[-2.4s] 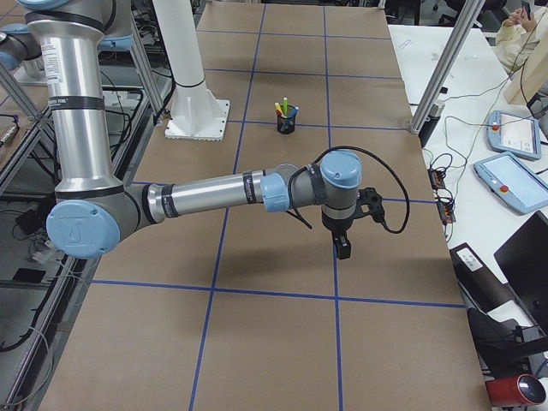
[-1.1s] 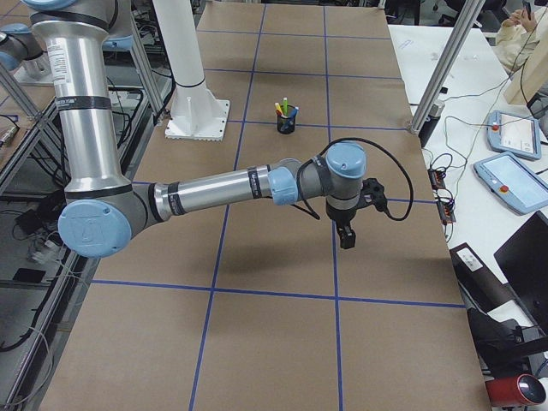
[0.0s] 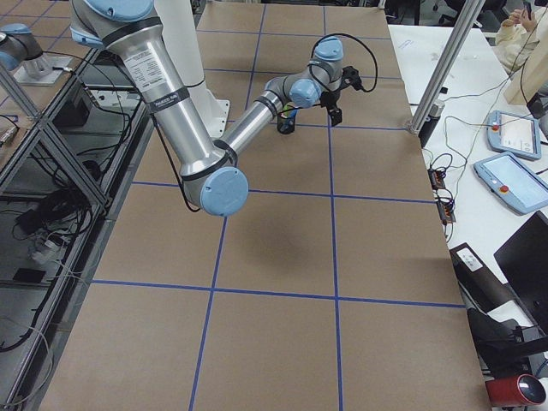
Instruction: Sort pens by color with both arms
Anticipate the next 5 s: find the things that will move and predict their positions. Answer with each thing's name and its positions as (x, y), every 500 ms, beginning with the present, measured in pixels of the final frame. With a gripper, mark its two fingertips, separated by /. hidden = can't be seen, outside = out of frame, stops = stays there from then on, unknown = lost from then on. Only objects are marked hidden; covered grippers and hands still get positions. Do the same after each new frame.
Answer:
robot's right gripper: (324, 108)/(334, 125) (312, 95)/(321, 110) (310, 91)/(317, 105) (304, 99)/(310, 111) (299, 104)/(304, 114) (295, 103)/(300, 114) (293, 106)/(298, 115) (294, 108)/(297, 114) stops

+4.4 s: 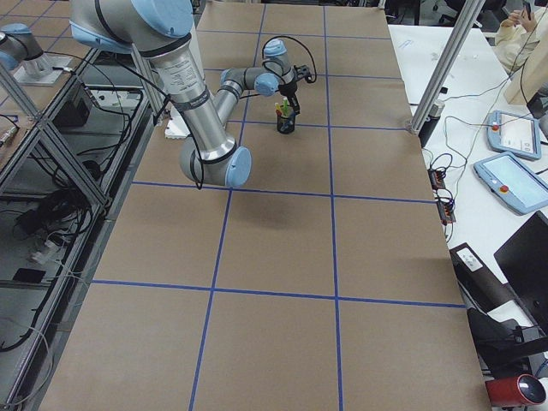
blue pen: (289, 117) (289, 117) (290, 110) (299, 104) (311, 104) (323, 106) (328, 110) (323, 121) (319, 128) (316, 135) (315, 133)
robot's left gripper: outside outside outside (304, 1)/(301, 4) (310, 11)/(309, 14) (307, 33)/(310, 36) (305, 47)/(310, 52) (309, 58)/(315, 65) (310, 59)/(316, 66) stops
robot's right gripper: (295, 110)/(298, 114) (296, 111)/(297, 113) (299, 102)/(300, 105) (308, 94)/(309, 97) (323, 93)/(323, 96) (337, 100)/(337, 103) (342, 104)/(343, 106) (335, 117)/(335, 120) (326, 124)/(327, 126) (325, 125)/(326, 131) (340, 113)/(344, 128)

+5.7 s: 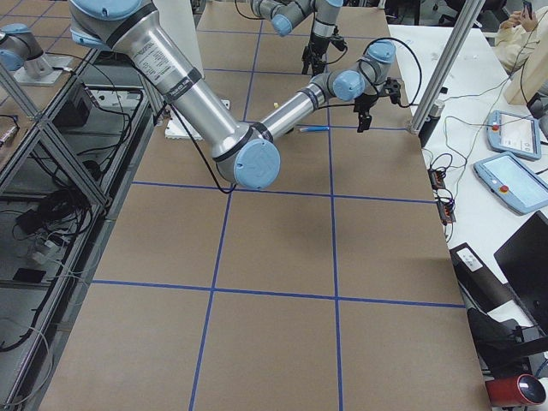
robot's left gripper: (304, 75)/(311, 84) (294, 82)/(302, 93) (283, 94)/(289, 106) (283, 101)/(289, 113) (283, 104)/(289, 115) (280, 107)/(285, 117) (278, 109)/(283, 119) stops
robot's right gripper: (355, 113)/(359, 132) (352, 115)/(356, 133) (349, 115)/(352, 134) (347, 116)/(350, 134) (347, 117)/(349, 135) (346, 117)/(348, 135) stops

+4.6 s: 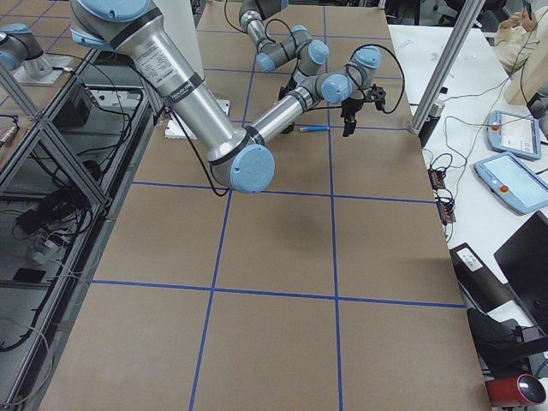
white marker with red cap: hidden hidden hidden (278, 112) (282, 99) (287, 84) (316, 76) hidden hidden hidden hidden
robot's left gripper: (277, 113)/(280, 118) (277, 114)/(279, 117) (277, 113)/(278, 116) (273, 107)/(275, 110) (268, 91)/(269, 94) (280, 75)/(282, 78) (313, 65)/(314, 67) (334, 71)/(336, 73) (339, 85)/(340, 86) (334, 92)/(334, 94) (330, 97)/(330, 99)

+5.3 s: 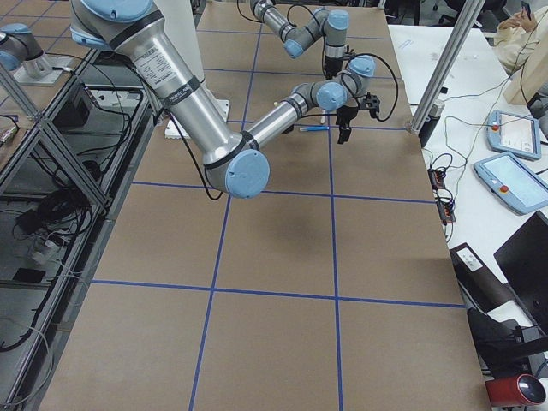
robot's left gripper: (328, 98)/(329, 100) (328, 97)/(329, 100) (324, 83)/(325, 87) (316, 67)/(316, 71) (317, 60)/(317, 64) (319, 51)/(319, 56) stops
robot's right gripper: (337, 126)/(340, 143) (337, 126)/(340, 143) (338, 117)/(339, 134) (332, 103)/(328, 119) (326, 99)/(316, 113) (307, 101)/(295, 112) (296, 102)/(283, 112) (296, 107)/(284, 115) (296, 110)/(285, 118) stops

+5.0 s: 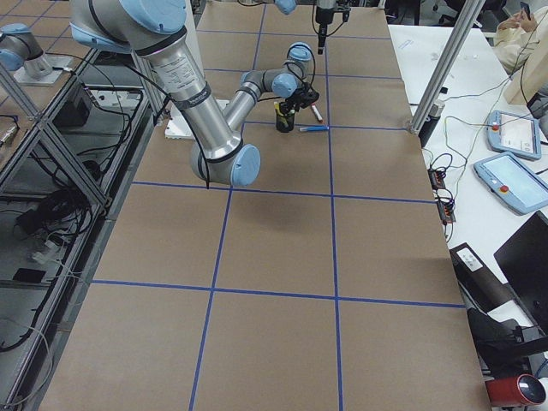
green pen: (287, 117) (287, 117) (287, 117) (286, 116) (286, 115) (289, 111) (295, 102) (301, 93) (310, 87) (320, 83) (330, 80)
robot's left gripper: (320, 48)/(319, 54) (321, 45)/(320, 53) (321, 43)/(320, 52) (321, 43)/(319, 52) (321, 43)/(319, 52) (321, 43)/(319, 52) (321, 43)/(319, 52) (320, 43)/(319, 52) (317, 40)/(316, 49) (313, 35)/(310, 44) (310, 33)/(308, 42)
robot's right gripper: (296, 112)/(286, 118) (296, 110)/(286, 116) (294, 111)/(287, 116) (294, 113)/(288, 116) (292, 114)/(290, 115) (292, 110)/(289, 112) (296, 102)/(293, 104) (304, 93)/(301, 95) (315, 87)/(312, 89) (331, 84)/(328, 86) (339, 76)/(336, 78)

